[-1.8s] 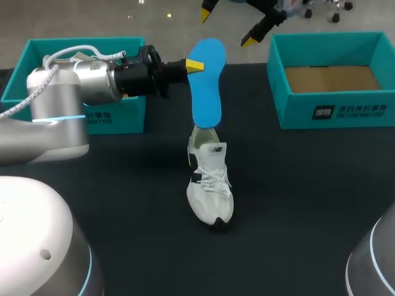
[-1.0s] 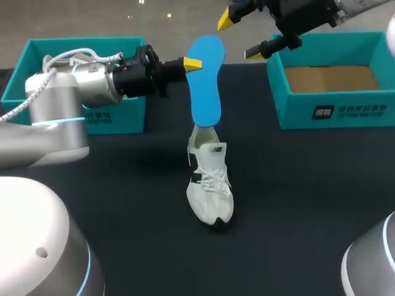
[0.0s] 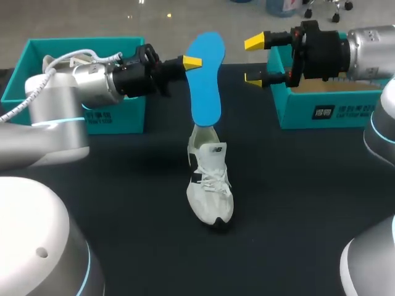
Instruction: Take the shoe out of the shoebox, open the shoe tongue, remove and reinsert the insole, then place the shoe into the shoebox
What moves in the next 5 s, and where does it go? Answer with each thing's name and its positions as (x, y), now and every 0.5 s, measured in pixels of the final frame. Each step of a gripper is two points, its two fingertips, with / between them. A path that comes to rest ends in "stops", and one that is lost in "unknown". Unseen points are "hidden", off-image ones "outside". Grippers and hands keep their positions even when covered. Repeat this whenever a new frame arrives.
black and blue insole: (206, 76) (206, 75) (203, 64) (201, 56) (200, 53) (199, 50) (198, 54) (192, 59) (190, 64) (193, 67) (200, 69)
robot's left gripper: (201, 66)/(201, 64) (202, 65)/(202, 64) (198, 53)/(197, 52) (197, 57)/(197, 57) (196, 55)/(196, 56) (196, 55)/(196, 57) (195, 56)/(195, 58) (189, 59)/(189, 62) (189, 59)/(189, 62) (191, 65)/(191, 67) (198, 67)/(198, 69)
robot's right gripper: (245, 48)/(245, 76) (253, 58)/(253, 84) (253, 58)/(253, 85) (253, 58)/(253, 84) (253, 58)/(253, 85) (253, 58)/(253, 85) (253, 58)/(253, 84) (253, 58)/(253, 84) (253, 58)/(253, 84) (253, 58)/(253, 84) (241, 50)/(244, 77)

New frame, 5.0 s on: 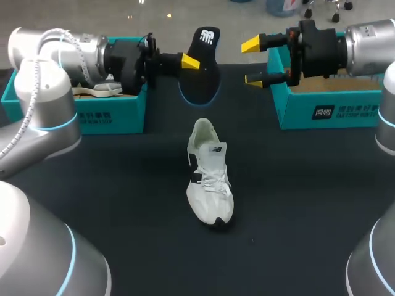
black and blue insole: (200, 69) (209, 65) (214, 63) (220, 62) (220, 56) (221, 51) (219, 44) (211, 36) (204, 28) (201, 26) (203, 31)
robot's left gripper: (198, 67)/(198, 69) (207, 63)/(207, 65) (213, 60)/(213, 62) (216, 61)/(216, 63) (208, 55)/(209, 73) (184, 54)/(183, 82) (155, 61)/(150, 87) (129, 61)/(120, 83) (118, 63)/(107, 83) stops
robot's right gripper: (241, 50)/(244, 77) (228, 51)/(231, 70) (222, 57)/(224, 69) (220, 64)/(221, 66) (222, 62)/(222, 63) (226, 58)/(226, 60) (221, 50)/(221, 51) (212, 39)/(212, 40) (204, 34)/(204, 35) (202, 33)/(203, 34) (204, 40)/(204, 40)

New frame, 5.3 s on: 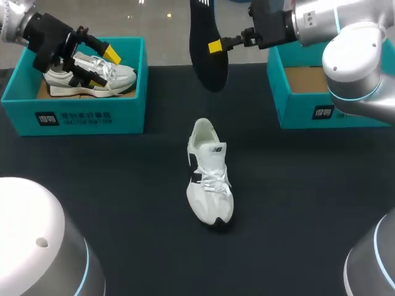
black and blue insole: (207, 37) (210, 59) (209, 62) (211, 76) (215, 88) (216, 93) (214, 94) (209, 95) (205, 94) (200, 96) (201, 99)
robot's right gripper: (209, 48)/(210, 48) (212, 71)/(212, 71) (211, 75)/(212, 75) (213, 91)/(214, 91) (217, 102)/(217, 101) (219, 108)/(219, 108) (215, 104)/(215, 104) (212, 110)/(212, 110) (206, 105)/(206, 104) (202, 112)/(202, 111) (202, 112)/(203, 112)

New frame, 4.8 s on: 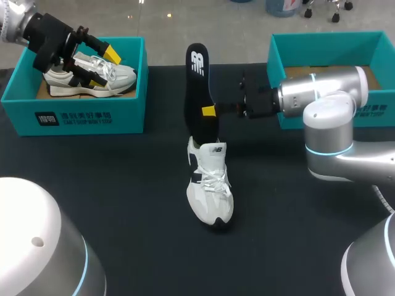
black and blue insole: (201, 97) (201, 102) (202, 112) (205, 128) (205, 128) (204, 131) (203, 137) (202, 142) (203, 147) (204, 153) (204, 153)
robot's right gripper: (202, 112)/(203, 111) (203, 116)/(203, 116) (203, 125)/(204, 125) (207, 144)/(207, 143) (205, 144)/(206, 140) (203, 136)/(203, 135) (204, 148)/(204, 148) (200, 142)/(200, 139) (200, 142)/(200, 141) (203, 150)/(203, 150) (202, 141)/(202, 139)

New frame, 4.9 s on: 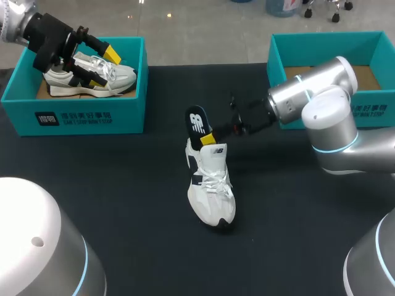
black and blue insole: (204, 152) (205, 157) (206, 160) (207, 163) (207, 166) (208, 168) (208, 170) stops
robot's right gripper: (201, 143)/(202, 140) (203, 145)/(203, 145) (204, 149)/(204, 149) (200, 140)/(201, 139) (203, 148)/(203, 148) (199, 144)/(200, 142) (197, 139)/(197, 139) (198, 147)/(198, 147) (195, 145)/(196, 141) (194, 139)/(198, 129) (199, 131)/(207, 122)

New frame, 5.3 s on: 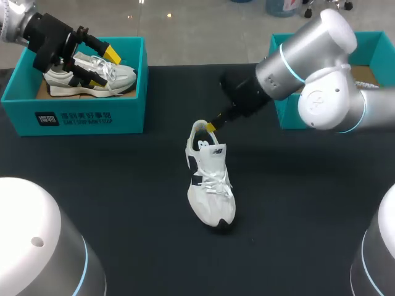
black and blue insole: (209, 171) (209, 171) (209, 171) (209, 171) (209, 171) (209, 175) (210, 179) stops
robot's right gripper: (208, 130)/(214, 125) (212, 127)/(212, 127) (215, 130)/(215, 130) (215, 130)/(215, 130) (210, 138)/(210, 138) (210, 157)/(210, 157) (210, 165)/(210, 165) (205, 160)/(205, 160) (205, 154)/(205, 154) (203, 149)/(203, 149) (203, 150)/(203, 150)

